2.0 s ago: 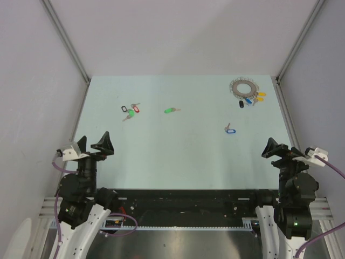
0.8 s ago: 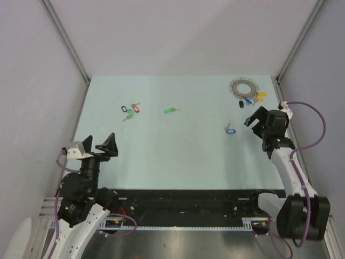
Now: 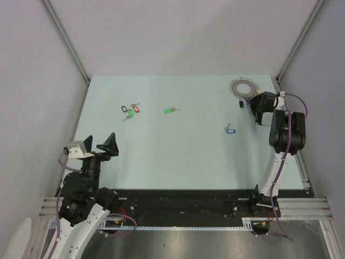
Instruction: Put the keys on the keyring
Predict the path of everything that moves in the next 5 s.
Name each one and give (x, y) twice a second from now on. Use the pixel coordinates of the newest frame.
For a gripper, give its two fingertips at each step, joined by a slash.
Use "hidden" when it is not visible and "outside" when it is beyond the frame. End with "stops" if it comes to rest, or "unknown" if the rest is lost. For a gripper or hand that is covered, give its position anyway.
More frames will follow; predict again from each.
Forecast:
metal keyring disc with tagged keys: (244, 89) (243, 88) (240, 87) (222, 95) (197, 109) (185, 145) (185, 157) (186, 158) (186, 158) (185, 157) (183, 147)
robot's right gripper: (249, 99)/(253, 107) (251, 92)/(253, 97) (249, 94)/(249, 94) (229, 93)/(229, 94) (203, 105)/(203, 106) (195, 146)/(196, 146) (201, 158)/(208, 158) (190, 170)/(193, 168) (191, 171)/(193, 170) (192, 170)/(192, 170) (190, 144)/(190, 144)

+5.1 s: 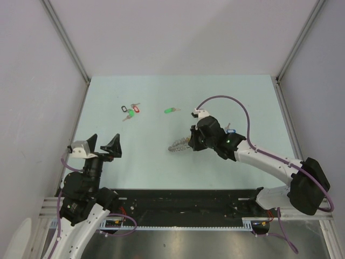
metal keyring disc with tagged keys: (183, 145) (180, 149) (180, 151) (176, 154) (182, 147) (176, 151) (177, 151) (179, 150) (174, 146) (168, 143) (169, 143)
robot's left gripper: (97, 134)/(118, 133) (137, 132)/(152, 143) (152, 124)/(165, 138) (164, 122)/(172, 139) (168, 126)/(171, 141) (173, 135)/(174, 142) (176, 138)/(177, 142) (177, 140)/(177, 140) (171, 134)/(171, 134) (167, 131)/(167, 131) (166, 131)/(166, 131)
robot's right gripper: (189, 143)/(189, 143) (186, 144)/(186, 144) (182, 135)/(182, 135) (177, 139)/(177, 139) (181, 135)/(181, 135) (179, 138)/(179, 138) (178, 139)/(178, 139) (178, 139)/(178, 139) (175, 134)/(177, 126) (171, 130)/(174, 125) (169, 130)/(171, 126)

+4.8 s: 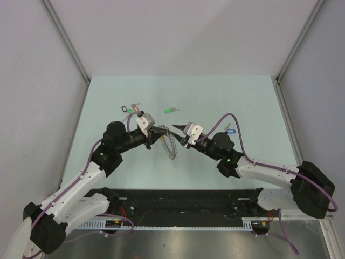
metal keyring disc with tagged keys: (168, 142) (169, 144) (171, 144) (173, 143) (173, 144) (172, 147) (172, 148) (172, 149) (172, 149) (172, 148) (166, 146)
robot's left gripper: (166, 131)/(166, 131) (167, 131)/(167, 131) (167, 132)/(167, 132) (161, 125)/(167, 133) (164, 129)/(168, 136) (167, 132)/(169, 137) (169, 134)/(171, 138) (170, 135)/(171, 138) (171, 137)/(171, 137) (170, 136)/(170, 136) (160, 135)/(160, 135)
robot's right gripper: (169, 131)/(172, 125) (168, 130)/(170, 126) (168, 128)/(168, 128) (170, 129)/(170, 129) (174, 129)/(174, 129) (173, 132)/(173, 132) (173, 133)/(173, 133) (172, 134)/(172, 134) (172, 136)/(172, 134) (181, 125)/(190, 116) (219, 122)/(231, 121)

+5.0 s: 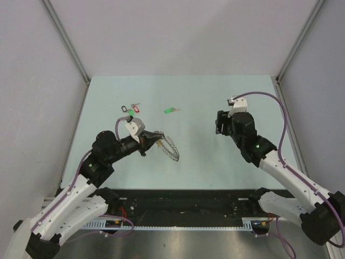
metal keyring disc with tagged keys: (167, 146) (158, 150) (151, 154) stops
key with blue tag: hidden (230, 129) (230, 129) (223, 134) (220, 139) (223, 135) (223, 133) (222, 136) (215, 144) (204, 151) (206, 157)
robot's left gripper: (161, 135)/(161, 135) (150, 142)/(150, 142) (146, 143)/(146, 143) stops
robot's right gripper: (216, 121)/(229, 120) (226, 130)/(235, 130) (225, 125)/(235, 126) (222, 131)/(231, 131) (217, 143)/(223, 141) (226, 132)/(230, 130) (220, 132)/(227, 129) (219, 133)/(225, 132) (215, 142)/(217, 142) (200, 150)/(200, 150) (207, 160)/(210, 159)

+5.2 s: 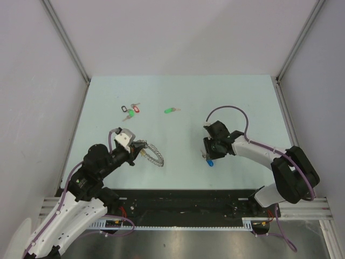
key with blue tag: (208, 160) (208, 160) (209, 160) (209, 157) (207, 155) (204, 151) (210, 151) (207, 150) (204, 148) stops
robot's right gripper: (208, 159)/(212, 158) (205, 155)/(209, 152) (204, 161)/(207, 157) (204, 156)/(204, 156) (204, 150)/(204, 150) (204, 149)/(204, 149) (216, 151)/(216, 151) (200, 145)/(200, 145) (198, 145)/(200, 142) (199, 145)/(200, 142) (196, 146)/(197, 144)

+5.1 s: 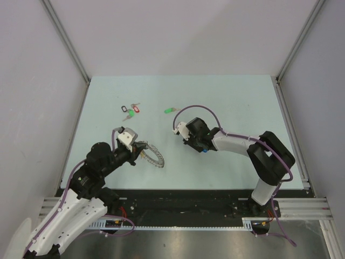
key with blue tag: (204, 149) (207, 150) (208, 152) (207, 153) (200, 146) (198, 143) (198, 142) (198, 142) (198, 142) (199, 143) (203, 149)
robot's right gripper: (196, 146)/(197, 145) (197, 145)/(197, 145) (215, 145)/(215, 145) (209, 149)/(209, 149) (194, 145)/(194, 144) (192, 141)/(195, 137) (201, 141)/(203, 137) (202, 136)/(203, 134) (196, 133)/(197, 131) (198, 136)/(200, 135) (205, 146)/(206, 144)

